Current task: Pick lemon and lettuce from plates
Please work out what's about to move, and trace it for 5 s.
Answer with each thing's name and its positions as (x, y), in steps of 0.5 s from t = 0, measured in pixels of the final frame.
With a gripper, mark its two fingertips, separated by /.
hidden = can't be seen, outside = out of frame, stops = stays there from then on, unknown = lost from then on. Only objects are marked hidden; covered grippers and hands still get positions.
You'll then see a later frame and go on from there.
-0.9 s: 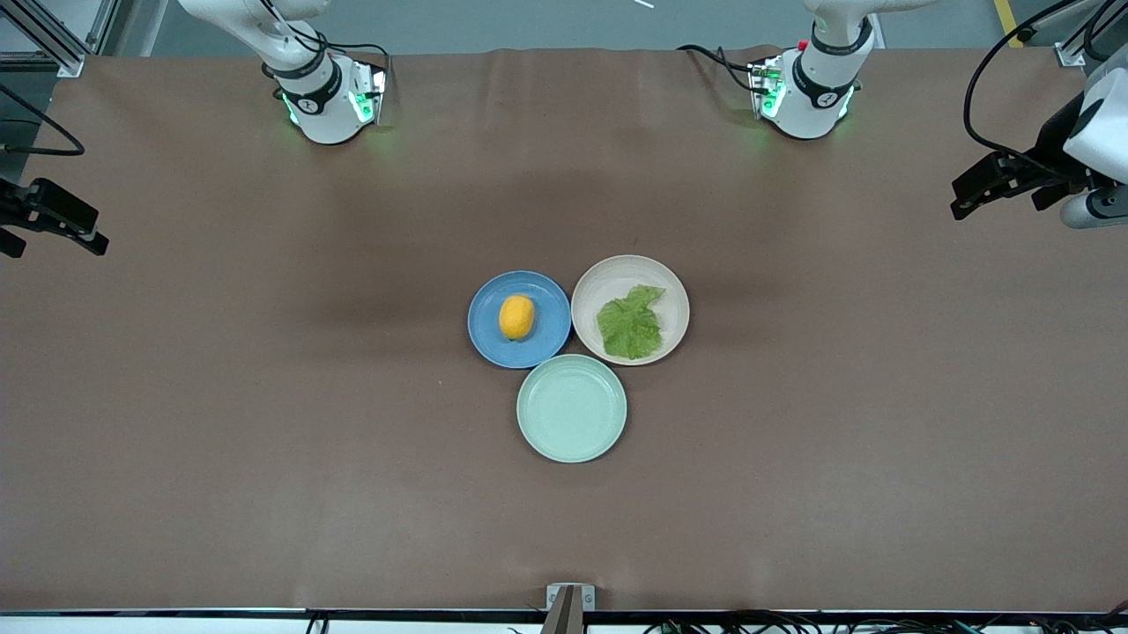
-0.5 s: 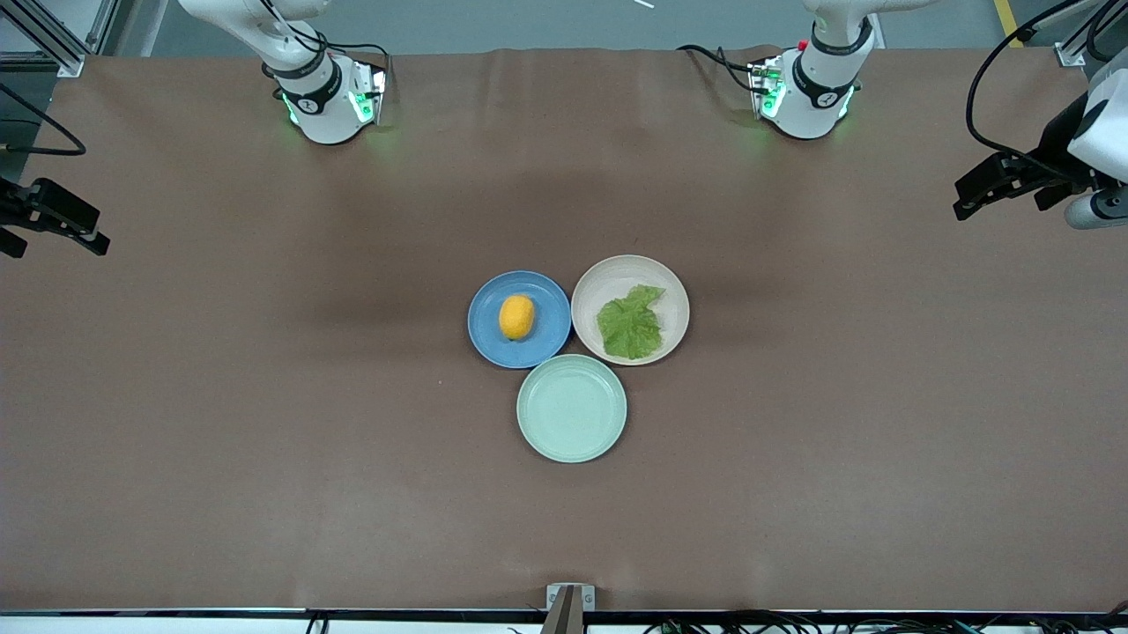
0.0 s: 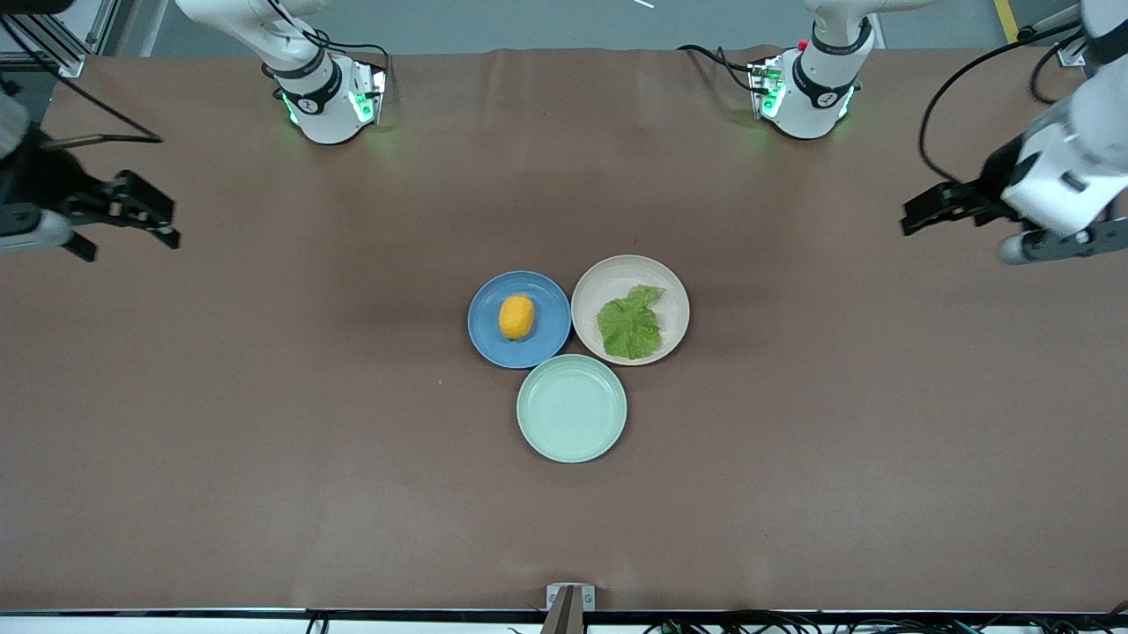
yellow lemon: (516, 317) (516, 317) (516, 317) (516, 317) (516, 317) (516, 317) (500, 318) (483, 318) (412, 328) (309, 344) (227, 356)
green lettuce leaf: (631, 322) (631, 322) (631, 322) (631, 322) (631, 322) (664, 341) (751, 355) (843, 367) (865, 374) (846, 379) (830, 382)
robot's left gripper: (904, 230)/(969, 221) (746, 285)/(794, 262) (661, 309)/(696, 278) (639, 328)/(665, 299) (643, 326)/(648, 320) (670, 345)/(671, 344) (774, 358)/(775, 356) (882, 377)/(883, 376) (868, 385)/(869, 384) (852, 390)/(858, 385) (843, 417)/(877, 397)
robot's right gripper: (100, 254)/(177, 242) (249, 261)/(319, 248) (391, 273)/(452, 264) (472, 294)/(523, 295) (490, 304)/(536, 310) (492, 305)/(537, 311) (500, 312)/(529, 316) (497, 311)/(527, 315) (325, 313)/(362, 313) (201, 347)/(235, 346) (207, 349)/(238, 350)

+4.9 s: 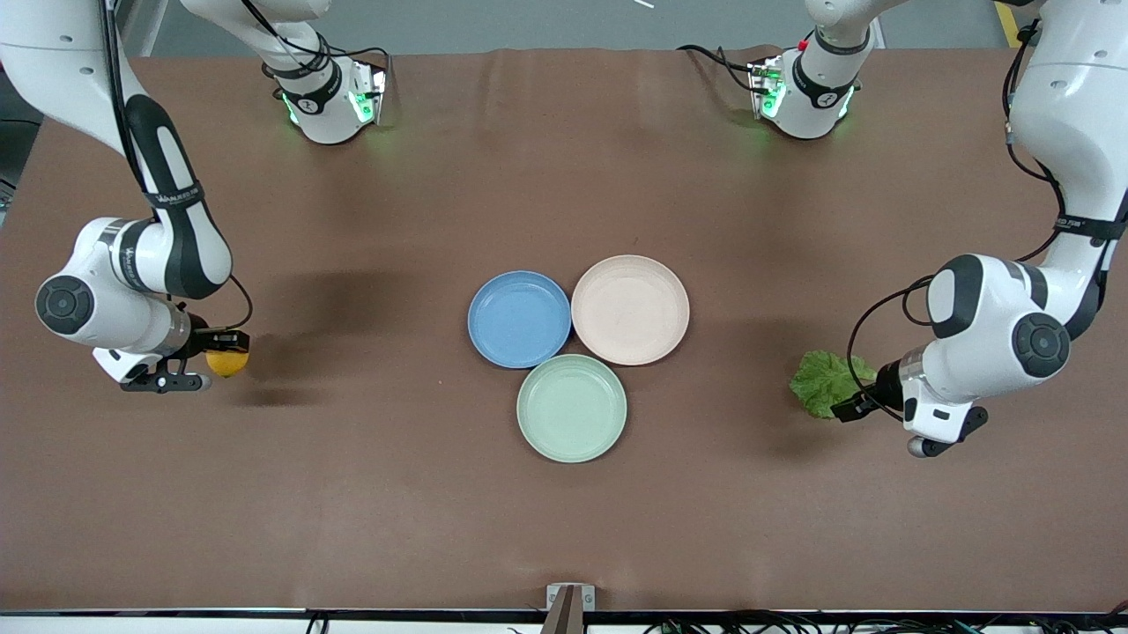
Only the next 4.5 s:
robot's left gripper: (838, 412)/(865, 394) (930, 396)/(979, 372) (1022, 348)/(1086, 327) (1014, 285)/(1093, 269) (982, 235)/(1054, 222) (972, 223)/(1043, 210) (954, 219)/(1027, 208) (951, 220)/(1023, 210) (950, 219)/(1023, 213) (964, 218)/(1037, 211)
robot's right gripper: (210, 348)/(241, 347) (210, 352)/(240, 353) (189, 348)/(235, 348) (134, 293)/(195, 291) (83, 245)/(155, 241) (44, 233)/(122, 230) stops

